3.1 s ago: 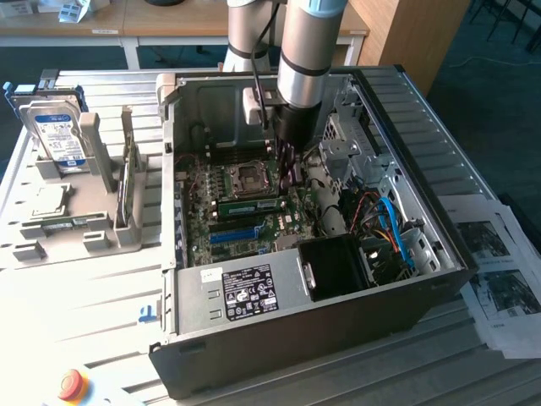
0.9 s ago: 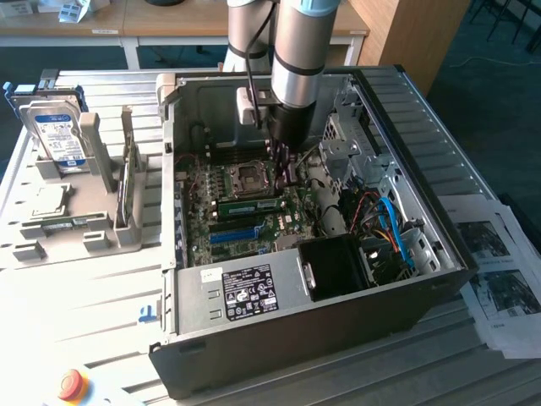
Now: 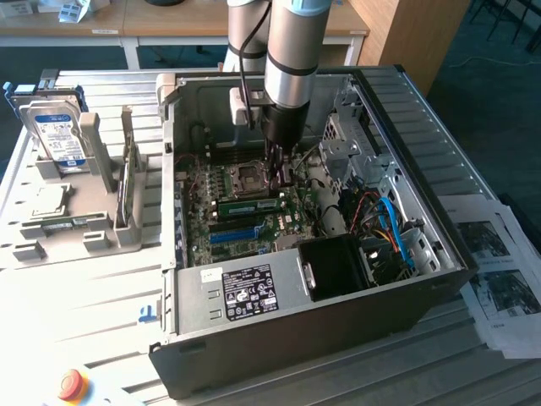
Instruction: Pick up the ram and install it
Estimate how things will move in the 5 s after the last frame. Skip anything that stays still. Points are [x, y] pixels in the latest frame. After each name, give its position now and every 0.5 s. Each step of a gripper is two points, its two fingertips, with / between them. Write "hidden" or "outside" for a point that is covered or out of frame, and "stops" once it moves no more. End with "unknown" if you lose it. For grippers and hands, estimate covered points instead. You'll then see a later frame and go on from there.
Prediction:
black robot gripper: [274, 196]/[273, 193] [271, 196]/[270, 193] [268, 196]/[267, 193] [265, 197]/[264, 193] [262, 197]/[262, 194] [260, 197]/[259, 194] [257, 198]/[256, 194] [254, 198]/[253, 195] stops

